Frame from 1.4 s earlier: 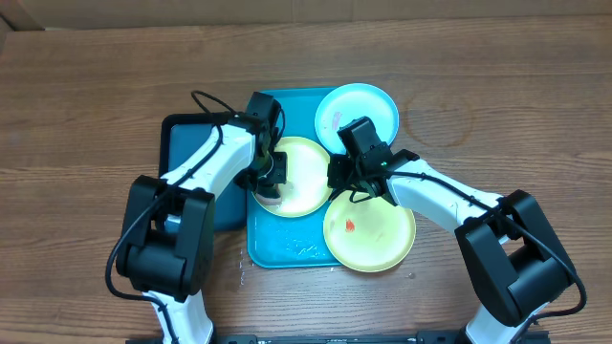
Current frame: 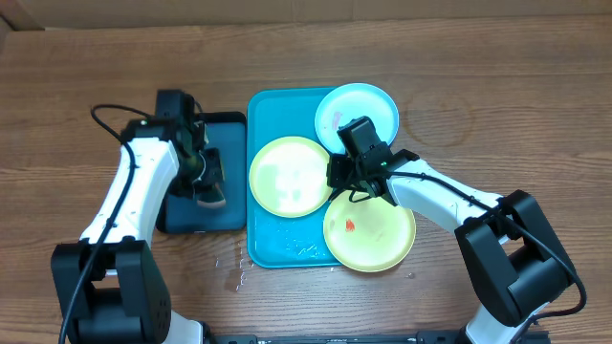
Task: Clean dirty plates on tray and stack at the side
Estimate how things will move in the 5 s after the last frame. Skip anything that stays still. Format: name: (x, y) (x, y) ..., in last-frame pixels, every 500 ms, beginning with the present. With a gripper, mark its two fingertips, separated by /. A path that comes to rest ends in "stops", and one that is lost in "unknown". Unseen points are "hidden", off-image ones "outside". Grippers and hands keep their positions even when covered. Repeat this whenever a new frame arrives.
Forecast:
yellow plate: (291, 177) (291, 177) (291, 177) (291, 176) (295, 174) (280, 161) (244, 140) (212, 125) (196, 115) (190, 109) (226, 117)
robot's left gripper: (211, 185)/(211, 185) (199, 200)/(225, 194) (168, 136)/(196, 122) (119, 140)/(161, 109) stops
robot's right gripper: (330, 174)/(337, 175) (330, 174)/(338, 175) (330, 175)/(339, 176) (333, 179)/(334, 179) (339, 184)/(339, 184) (330, 153)/(330, 154) (279, 142)/(279, 142) (255, 107)/(255, 107) (229, 93)/(229, 93) (222, 90)/(222, 90) (276, 120)/(276, 120)

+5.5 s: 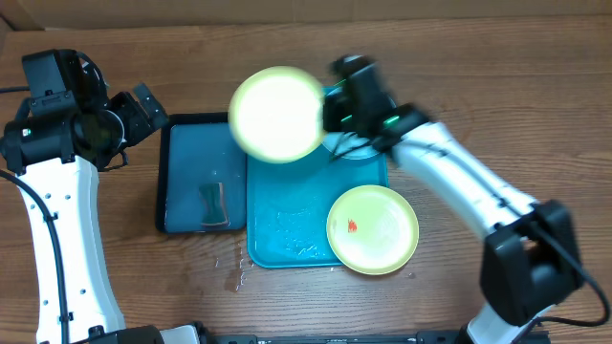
yellow plate: (277, 114) (455, 84) (480, 120) (468, 137) (461, 140) (455, 144) stops
yellow plate: (372, 229) (372, 229) (372, 229) (372, 229) (372, 229) (372, 229) (372, 229) (373, 230) (374, 230) (364, 222) (346, 207)
robot's right gripper: (339, 105)/(339, 105) (494, 111)/(494, 111) (511, 148)/(511, 148) (500, 163)/(500, 163) (464, 158)/(490, 184) (416, 187)/(456, 204) (417, 212)/(456, 225) (417, 233)/(435, 238) (416, 234)/(426, 238) (383, 217)/(389, 220) (350, 214)/(380, 218)

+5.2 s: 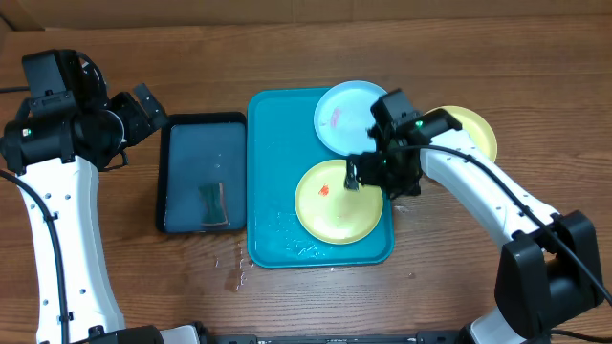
yellow plate: (338, 202) (338, 202) (338, 202) (320, 196) (301, 191) (305, 197) stops
robot's right gripper: (346, 185)/(388, 188) (364, 196)/(378, 199) (373, 215)/(383, 218) (361, 212)/(361, 212) (344, 199)/(344, 199) (336, 191)/(361, 193) (343, 203)/(362, 206) (342, 216)/(352, 219) (340, 218)/(347, 221) (344, 218)/(345, 219) (352, 209)/(353, 209)

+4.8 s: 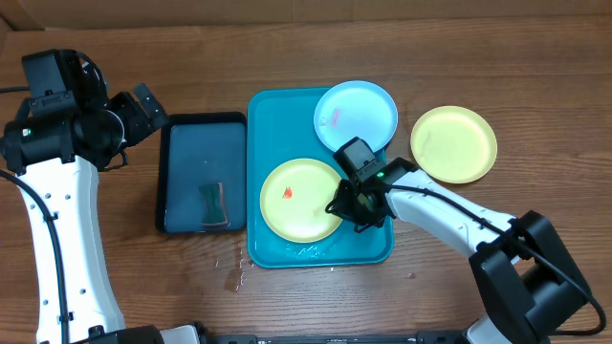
robot's left gripper: (119, 141)/(161, 109) (119, 141)/(161, 109) (120, 141)/(162, 110) (181, 190)/(224, 169) (182, 200)/(212, 190) (196, 207)/(216, 202) (206, 207)/(223, 203) (203, 205)/(221, 201) (208, 203)/(225, 199) (201, 208)/(219, 205) (212, 208)/(212, 208)
robot's right gripper: (347, 214)/(347, 214) (343, 202)/(362, 207) stops

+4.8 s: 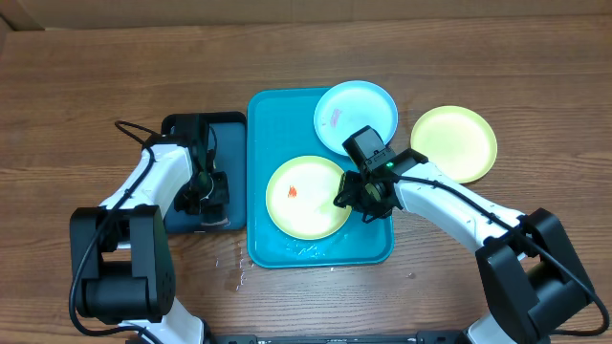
green scrub sponge: (213, 204) (208, 188) (211, 174) (218, 166) (219, 175) (221, 186) (221, 188) (216, 176) (211, 157) (215, 159) (201, 147)
robot's left gripper: (206, 210)/(217, 208) (208, 199)/(208, 199) (213, 166)/(214, 166) (216, 166)/(216, 166) (219, 182)/(219, 182) (215, 189)/(226, 188) (218, 192)/(223, 191) (214, 172)/(215, 172) (210, 159)/(211, 159) (213, 162)/(213, 162) (200, 148)/(200, 148)
robot's right gripper: (341, 201)/(364, 207) (342, 201)/(363, 207) (334, 201)/(358, 207) (341, 202)/(350, 205) (345, 203)/(346, 203) stops

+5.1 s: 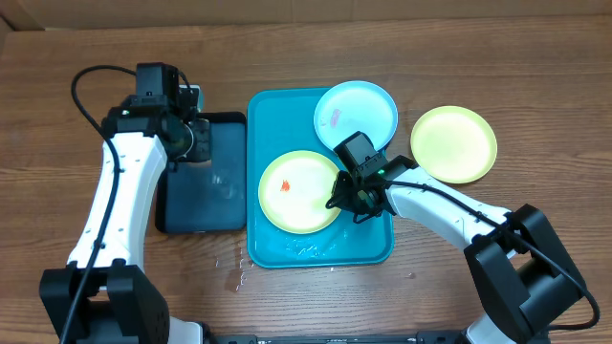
green scrub sponge: (198, 144) (195, 160) (212, 143) (258, 145) (285, 168) (283, 180) (286, 189) (299, 190) (292, 174) (281, 191) (310, 187)
robot's left gripper: (195, 147)/(196, 147) (196, 163)/(196, 163) (206, 136)/(207, 136) (274, 152)/(274, 152) (285, 169)/(285, 169) (282, 182)/(282, 182) (285, 190)/(285, 190) (303, 201)/(304, 201) (289, 173)/(289, 173) (283, 193)/(284, 193) (310, 190)/(311, 190)

